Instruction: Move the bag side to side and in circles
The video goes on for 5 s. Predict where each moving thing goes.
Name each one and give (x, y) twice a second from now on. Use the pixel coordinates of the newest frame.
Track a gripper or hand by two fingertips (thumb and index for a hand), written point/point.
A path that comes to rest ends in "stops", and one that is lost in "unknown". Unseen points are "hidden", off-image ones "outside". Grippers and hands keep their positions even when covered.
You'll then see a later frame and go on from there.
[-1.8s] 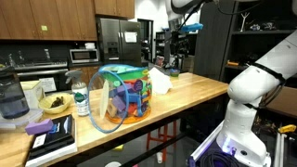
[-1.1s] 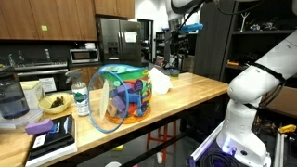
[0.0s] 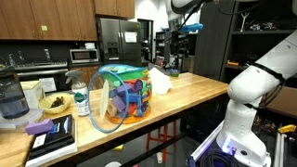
human hand: outside outside outside outside (35, 75)/(35, 78) (64, 75)/(64, 78) (38, 78)/(37, 81) (65, 86)/(66, 88) (67, 89)/(69, 91) (66, 89)/(67, 92) (66, 91)/(69, 93)
gripper: (186, 58)/(178, 62) (186, 58)/(178, 62) (185, 58)/(176, 62) (176, 56)/(168, 60) (169, 58)/(161, 61) (162, 60)/(154, 64) (158, 62)/(150, 66) (157, 63)/(149, 69) (156, 64)/(150, 70) (156, 65)/(150, 71) (156, 68)/(150, 74)

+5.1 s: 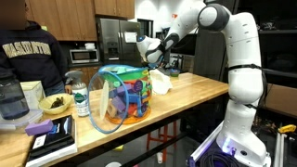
cream cloth tote bag: (159, 82) (159, 83) (159, 83) (160, 83) (162, 83) (168, 83) (178, 84) (188, 84) (195, 86) (194, 86) (185, 86)
human hand: (66, 91)/(69, 94) (67, 92)/(69, 94) (67, 91)/(69, 94) outside outside outside outside outside (61, 92)/(64, 94) (59, 92)/(62, 94) (57, 92)/(60, 94)
gripper: (156, 68)/(150, 74) (153, 68)/(147, 74) (152, 70)/(147, 76) (152, 73)/(150, 75) (154, 75)/(154, 75) (161, 75)/(161, 75) (172, 74)/(172, 74) (184, 74)/(184, 75) (192, 76)/(192, 76) (191, 77)/(191, 77) (175, 76)/(175, 76)

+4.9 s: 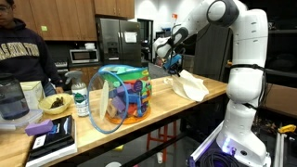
cream cloth tote bag: (189, 86) (174, 87) (169, 85) (169, 83) (178, 82) (186, 82) (183, 85) (176, 84) (168, 84) (161, 83) (168, 83)
human hand: (57, 92)/(60, 95) (58, 89)/(61, 92) outside outside outside (47, 78)/(46, 80) outside outside outside outside outside
gripper: (180, 76)/(180, 76) (167, 75)/(166, 75) (163, 72)/(163, 72) (167, 70)/(167, 70) (177, 70)/(177, 70) (185, 71)/(185, 71) (179, 75)/(179, 75) (168, 74)/(168, 74) (159, 72)/(158, 72) (157, 70)/(157, 70) (168, 71)/(168, 71)

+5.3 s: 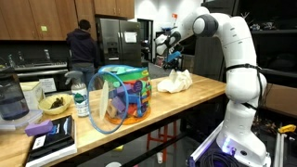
cream cloth tote bag: (175, 82) (181, 82) (175, 80) (168, 81) (161, 84) (161, 86) (167, 89) (180, 90) (193, 89) (200, 88) (197, 85)
human hand: outside outside outside outside outside outside (61, 77)/(62, 79) (73, 71)/(75, 73) (50, 81)/(52, 83) outside outside
gripper: (177, 71)/(176, 71) (181, 70)/(181, 70) (174, 67)/(174, 67) (163, 69)/(163, 69) (154, 71)/(153, 72) (155, 75)/(155, 75) (162, 80)/(162, 80) (176, 81)/(175, 81) (191, 81)/(191, 81) (197, 79)/(197, 79) (192, 76)/(192, 76)

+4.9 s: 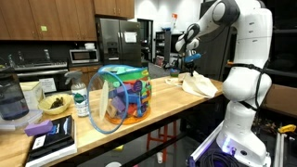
cream cloth tote bag: (198, 85) (192, 83) (184, 81) (177, 81) (172, 82) (168, 83) stops
gripper: (193, 76)/(193, 76) (186, 75)/(186, 75) (179, 73)/(179, 73) (170, 72)/(170, 72) (165, 72)/(164, 73) (165, 82)/(163, 83) (167, 90)/(161, 93) (169, 89)/(161, 94) (167, 82)/(159, 87) (167, 68)/(159, 73) (169, 70)/(161, 74)

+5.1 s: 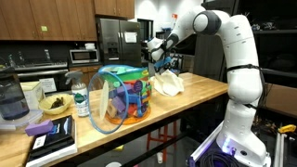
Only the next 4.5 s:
cream cloth tote bag: (168, 83) (168, 83) (166, 85) (162, 87) (159, 89) (165, 89) (173, 87) (180, 86) (173, 85) (165, 83)
gripper: (169, 70)/(161, 74) (169, 73)/(164, 75) (162, 77)/(162, 77) (152, 79)/(152, 79) (147, 82)/(147, 82) (158, 85)/(158, 85) (168, 86)/(168, 86) (175, 82)/(175, 82) (173, 76)/(173, 76) (157, 76)/(157, 76)

